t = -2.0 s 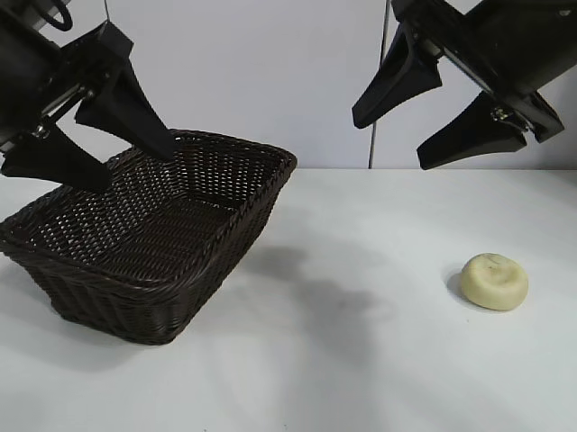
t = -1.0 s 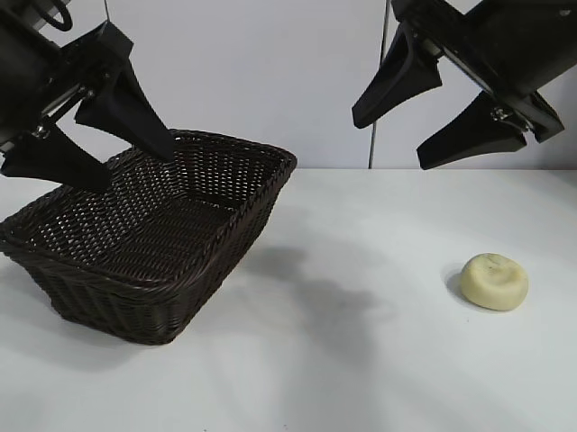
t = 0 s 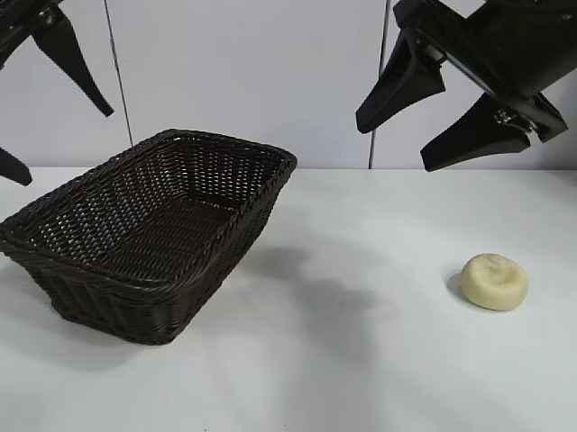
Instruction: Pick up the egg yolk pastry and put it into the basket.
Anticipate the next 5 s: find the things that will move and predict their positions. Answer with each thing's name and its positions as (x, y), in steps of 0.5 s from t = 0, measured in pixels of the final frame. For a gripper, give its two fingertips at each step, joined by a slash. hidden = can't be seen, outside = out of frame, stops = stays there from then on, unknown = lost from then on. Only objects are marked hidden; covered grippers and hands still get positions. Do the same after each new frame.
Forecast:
dark brown wicker basket: (151, 233) (151, 233) (151, 233) (151, 233) (151, 233) (176, 233) (215, 198) (234, 206) (244, 222) (241, 245) (239, 253)
robot's left gripper: (49, 170)/(104, 126) (7, 267)/(65, 217) (45, 287)/(94, 236) (64, 317)/(110, 270) (72, 328)/(106, 294) (89, 311)/(97, 302) (113, 259)/(122, 252) (93, 223)/(103, 218) (122, 219)/(131, 216) (128, 242)/(136, 240) (129, 252)/(137, 250)

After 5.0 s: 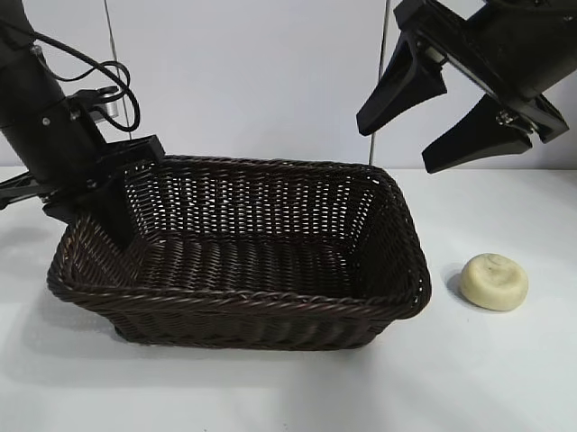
robot's left gripper: (129, 252)/(137, 250) (119, 251)/(150, 245) (95, 171)/(140, 165) (20, 149)/(71, 154) outside outside outside outside stops

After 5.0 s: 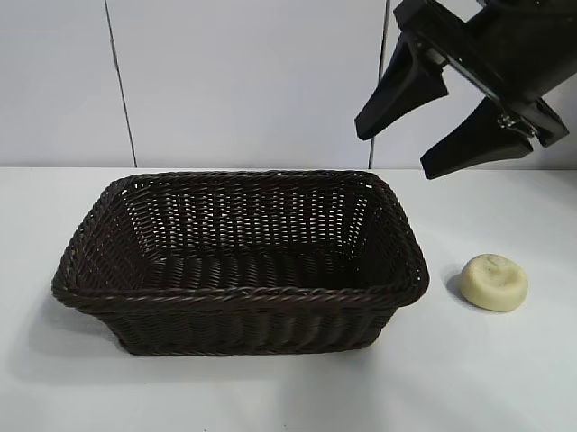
pale yellow egg yolk pastry: (494, 282) (494, 282) (494, 282) (494, 282) (497, 283) (507, 270) (541, 151) (508, 131) (453, 129) (317, 146) (244, 187)
robot's right gripper: (368, 143)/(411, 169) (424, 168)/(474, 182) (506, 193)/(559, 204) (486, 247)/(536, 256) (490, 290)/(534, 296) (515, 284)/(521, 284) (546, 158)/(552, 159) (511, 135)/(517, 137) (455, 133)/(461, 135) (315, 146)/(321, 148) (244, 185)/(250, 186)

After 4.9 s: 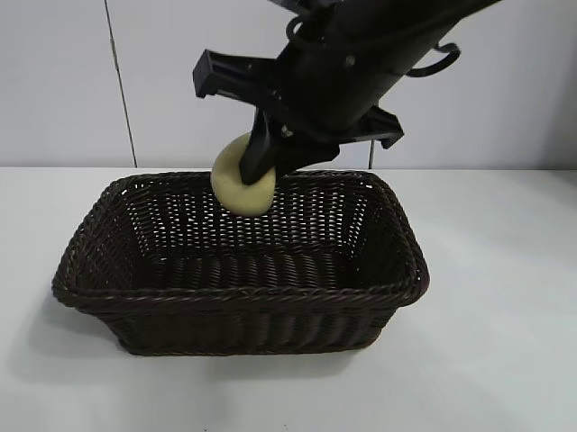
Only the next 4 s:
pale yellow egg yolk pastry: (243, 175) (245, 247) (250, 268) stops
robot's right gripper: (246, 178)/(252, 179) (247, 251)/(253, 251) (235, 274)/(273, 275) (253, 183)/(294, 188) (362, 162)/(403, 165) (491, 148)/(533, 150) (530, 128)/(574, 131) outside outside

